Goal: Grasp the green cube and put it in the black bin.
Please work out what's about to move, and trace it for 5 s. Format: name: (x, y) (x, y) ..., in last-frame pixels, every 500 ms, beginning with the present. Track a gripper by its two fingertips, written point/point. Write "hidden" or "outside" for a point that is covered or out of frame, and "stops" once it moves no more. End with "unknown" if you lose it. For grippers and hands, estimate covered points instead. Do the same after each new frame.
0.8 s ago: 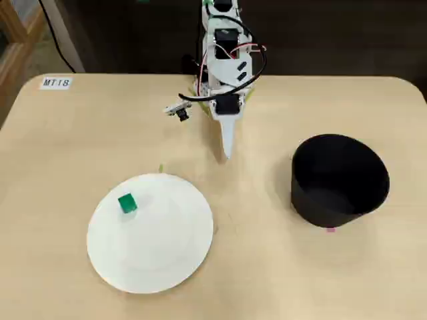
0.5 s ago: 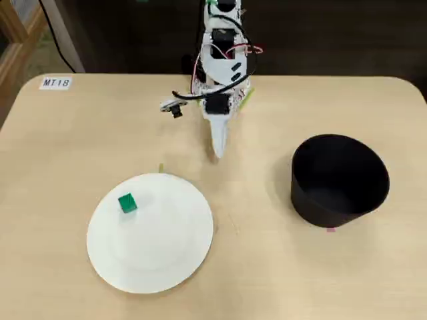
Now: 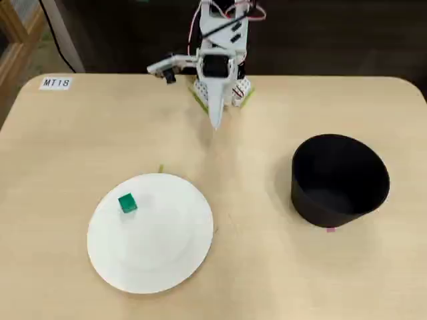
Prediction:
green cube: (127, 203) (127, 203) (127, 203) (127, 203) (127, 203) (127, 203) (127, 203) (128, 203) (129, 203) (163, 197) (219, 187)
white robot gripper: (216, 127)/(216, 129) (173, 106)/(173, 109) (167, 151)/(169, 152) (155, 182)/(160, 181) (133, 194)/(140, 190) (120, 201)/(135, 195) (113, 206)/(141, 196) (115, 209)/(141, 199) (120, 213)/(140, 204) (157, 206)/(174, 202) (215, 192)/(231, 196)

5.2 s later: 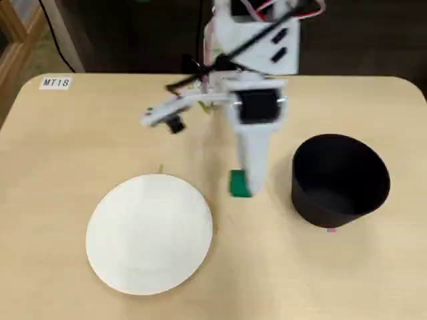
green cube: (241, 183) (361, 151) (318, 154) (319, 167) (320, 175) stops
white robot gripper: (239, 187)/(254, 194) (352, 148)/(376, 155) (311, 152)/(327, 158) (305, 152)/(314, 156) (284, 151)/(288, 153) (242, 147)/(244, 149) (225, 147)/(225, 149) stops

